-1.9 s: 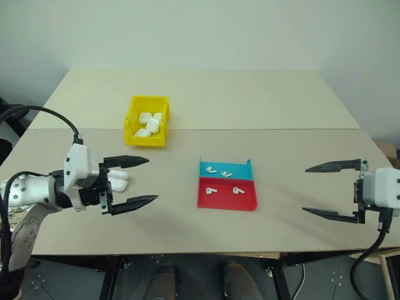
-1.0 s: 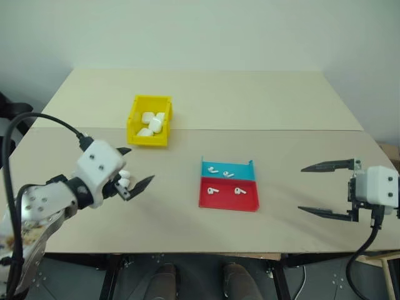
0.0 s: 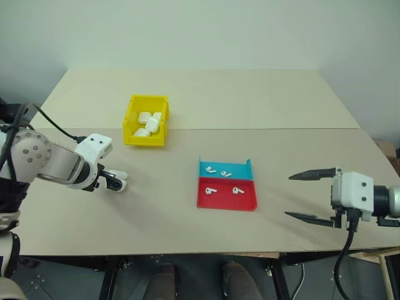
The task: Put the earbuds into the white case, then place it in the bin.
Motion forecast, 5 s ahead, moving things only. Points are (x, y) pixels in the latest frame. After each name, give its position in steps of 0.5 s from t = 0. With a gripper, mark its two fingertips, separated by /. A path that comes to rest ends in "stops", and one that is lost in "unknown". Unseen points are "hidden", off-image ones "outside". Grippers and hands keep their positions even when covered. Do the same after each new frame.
white charging case: (117, 180) (117, 180) (116, 180) (123, 167) (163, 152) (175, 179) (169, 206) stops
left gripper: (110, 163)/(122, 186) (115, 167)/(127, 188) (116, 170)/(128, 188) (121, 159)/(131, 177) (155, 146)/(174, 164) (166, 171)/(186, 192) (162, 196)/(179, 219) stops
right gripper: (288, 178)/(284, 212) (288, 179)/(283, 212) (288, 179)/(281, 212) (288, 179)/(282, 212) (278, 173)/(280, 207) (243, 174)/(245, 205) (219, 178)/(222, 201) (211, 182)/(213, 199) (209, 184)/(211, 198) (208, 186)/(209, 196) (207, 187)/(208, 195)

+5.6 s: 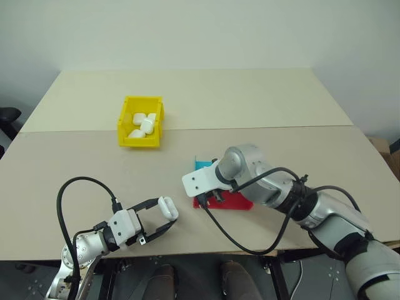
white charging case: (168, 208) (168, 208) (171, 194) (186, 175) (196, 174) (198, 175) (198, 176) (194, 182) (186, 196) (181, 211) (184, 214)
white earbud: hidden hidden hidden (232, 137) (231, 133) (208, 149) (199, 159) (197, 171) (189, 188) (184, 203) (187, 206)
left gripper: (162, 199)/(177, 219) (162, 199)/(177, 219) (164, 185)/(181, 206) (178, 165)/(198, 193) (188, 160)/(207, 196) (190, 160)/(209, 197) (191, 161)/(209, 198) (187, 168)/(204, 202) (181, 182)/(193, 212) (178, 197)/(188, 225) (181, 201)/(191, 228)
right gripper: (206, 189)/(207, 194) (206, 189)/(207, 194) (211, 178)/(212, 184) (230, 132)/(228, 143) (227, 124)/(226, 139) (204, 141)/(203, 156) (196, 152)/(195, 166) (204, 151)/(203, 173) (215, 151)/(216, 172) (226, 154)/(229, 167) (219, 165)/(222, 176)

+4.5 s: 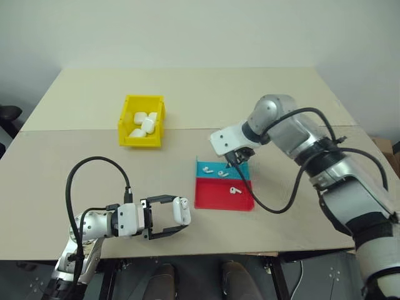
white charging case: (181, 211) (184, 214) (186, 212) (188, 212) (188, 212) (188, 212) (188, 211) (192, 196) (208, 154) (204, 148) (206, 156)
white earbud: (184, 203) (187, 206) (189, 204) (190, 204) (191, 204) (190, 204) (191, 203) (194, 188) (210, 146) (208, 138) (210, 147)
white earbud: (226, 174) (226, 174) (226, 174) hidden hidden hidden hidden hidden (262, 107) (227, 146) (224, 146)
left gripper: (178, 197)/(188, 225) (181, 201)/(191, 228) (183, 199)/(193, 226) (184, 198)/(193, 226) (185, 198)/(194, 226) (184, 198)/(193, 226) (185, 197)/(193, 225) (187, 183)/(199, 209) (199, 146)/(221, 174) (196, 137)/(217, 170) (198, 144)/(219, 177)
right gripper: (226, 154)/(229, 167) (219, 165)/(222, 176) (219, 167)/(222, 178) (219, 169)/(221, 178) (219, 170)/(221, 176) (220, 171)/(222, 176) (220, 171)/(222, 176) (211, 142)/(211, 149) (263, 102)/(257, 113) (227, 141)/(222, 152) (224, 140)/(219, 152)

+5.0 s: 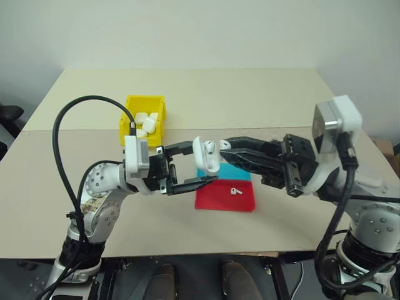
white charging case: (206, 156) (206, 157) (206, 162) (210, 165) (217, 170) (227, 170) (228, 169) (201, 125) (154, 53) (144, 113) (143, 121)
white earbud: (210, 147) (210, 149) (210, 153) (213, 156) (220, 162) hidden hidden hidden hidden hidden hidden
white earbud: (224, 146) (215, 156) (214, 159) (216, 167) (222, 175) (232, 175) hidden hidden hidden hidden hidden
left gripper: (198, 144)/(219, 177) (198, 147)/(219, 178) (199, 150)/(219, 181) (203, 153)/(221, 183) (212, 157)/(225, 186) (220, 155)/(234, 184) (223, 157)/(233, 185) (193, 119)/(209, 138) (140, 55)/(168, 62) (135, 103)/(159, 105) (143, 110)/(166, 128)
right gripper: (224, 140)/(219, 152) (216, 151)/(211, 163) (215, 154)/(210, 165) (218, 152)/(214, 162) (227, 139)/(225, 146) (213, 156)/(213, 159) (215, 162)/(215, 165) (230, 152)/(230, 155) (248, 134)/(247, 136) (245, 153)/(245, 155) (261, 166)/(260, 168)

